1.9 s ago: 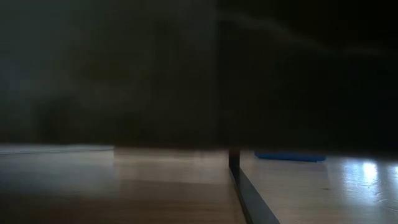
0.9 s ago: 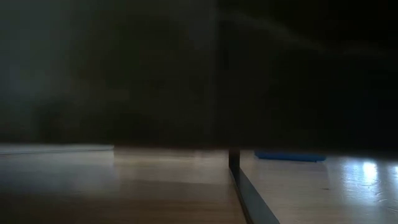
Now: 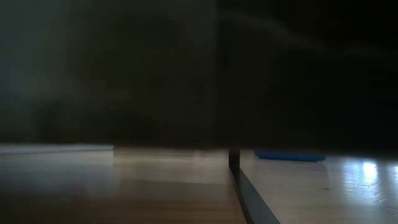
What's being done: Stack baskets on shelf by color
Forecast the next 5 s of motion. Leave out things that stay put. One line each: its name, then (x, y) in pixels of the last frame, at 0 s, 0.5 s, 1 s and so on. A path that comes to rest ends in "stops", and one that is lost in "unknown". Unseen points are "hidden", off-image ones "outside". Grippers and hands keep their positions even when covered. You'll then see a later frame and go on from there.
white plastic basket: (52, 129) (54, 126) (65, 126) (78, 127) (86, 128) (88, 129) stops

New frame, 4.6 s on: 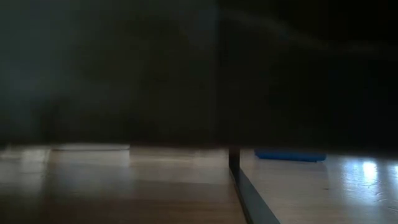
white plastic basket: (90, 129) (90, 129) (90, 129) (90, 129) (90, 129) (90, 129) (90, 129) (87, 129) (83, 128) (81, 126) hidden

